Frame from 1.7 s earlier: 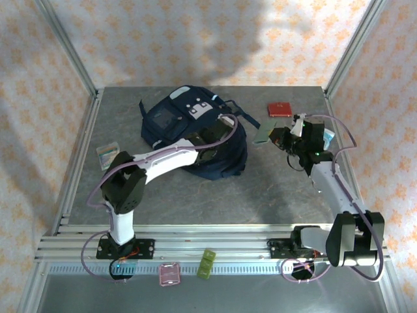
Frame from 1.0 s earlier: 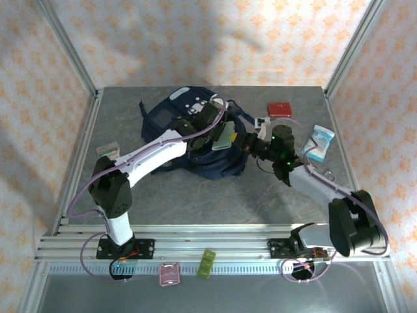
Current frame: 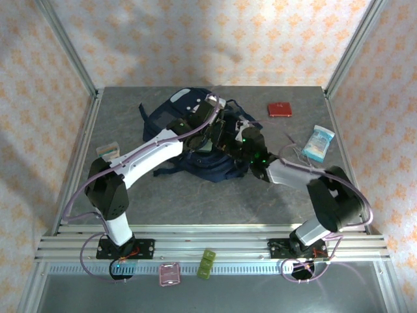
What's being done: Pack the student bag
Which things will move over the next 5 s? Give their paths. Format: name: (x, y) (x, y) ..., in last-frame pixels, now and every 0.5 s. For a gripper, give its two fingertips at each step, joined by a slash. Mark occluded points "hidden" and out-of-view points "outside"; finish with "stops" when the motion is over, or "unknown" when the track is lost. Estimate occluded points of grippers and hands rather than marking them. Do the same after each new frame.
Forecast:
red wallet: (280, 110) (280, 110) (279, 110) (277, 115) (273, 131) (269, 147) (269, 146) (268, 133) hidden hidden hidden
right gripper: (214, 143)/(220, 134) (250, 117)/(256, 111) (269, 99)/(275, 98) (263, 103)/(269, 112) (264, 123)/(269, 129) (266, 143)/(269, 147) (269, 145)/(272, 148) (271, 136)/(272, 140) (259, 130)/(260, 133) (240, 131)/(241, 134) (221, 132)/(221, 134)

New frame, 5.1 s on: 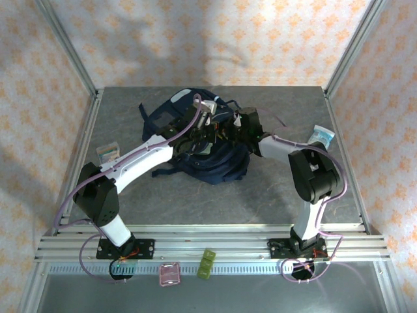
left gripper: (216, 127)/(216, 127) (214, 134)/(212, 137) (204, 138)/(203, 140) (193, 139)/(193, 139) (192, 138)/(192, 138) (195, 136)/(195, 136) (194, 136)/(194, 136) (193, 136)/(193, 136) (189, 134)/(189, 134) (187, 139)/(186, 141) (188, 149)/(185, 154)
right gripper: (217, 132)/(218, 134) (229, 140)/(229, 142) (229, 144)/(229, 147) (219, 149)/(219, 154) (204, 165)/(206, 170) (204, 161)/(205, 163) (212, 162)/(213, 164) (218, 164)/(219, 165) (216, 166)/(217, 167) (207, 168)/(208, 169) (193, 169)/(194, 170)

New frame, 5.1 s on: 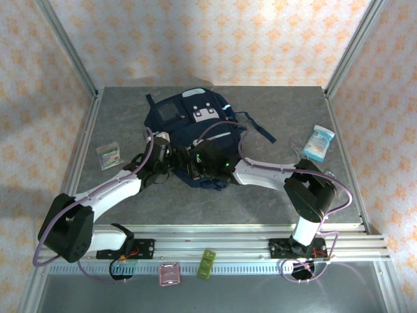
navy backpack: (195, 136) (196, 136) (201, 137) (208, 138) (208, 138) (208, 138) (209, 137) (209, 136) (205, 134) (204, 134) (201, 133)
left gripper: (188, 151)/(184, 156) (186, 152)/(186, 152) (185, 147)/(185, 147) (184, 143)/(184, 143) (189, 148)/(189, 148) (194, 153)/(194, 153) (190, 150)/(190, 150) (187, 148)/(187, 148) (188, 147)/(188, 147) (187, 146)/(187, 146) (182, 137)/(182, 138)
right gripper: (190, 169)/(191, 170) (202, 164)/(203, 166) (217, 162)/(218, 163) (211, 165)/(212, 166) (205, 165)/(206, 167) (199, 166)/(200, 168) (214, 161)/(215, 163) (226, 156)/(226, 157) (227, 146)/(228, 147) (229, 142)/(229, 143) (244, 136)/(245, 140)

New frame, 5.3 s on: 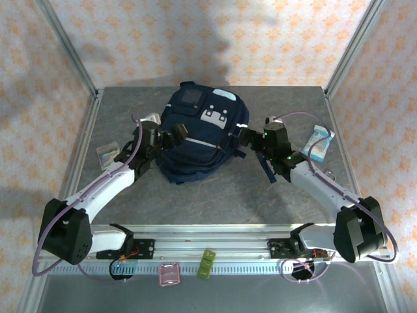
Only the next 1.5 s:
left gripper: (184, 127)/(184, 129) (161, 117)/(164, 118) (110, 155)/(142, 146) (113, 156)/(143, 149)
right gripper: (240, 132)/(240, 135) (270, 118)/(273, 119) (296, 142)/(325, 160) (285, 147)/(316, 159)

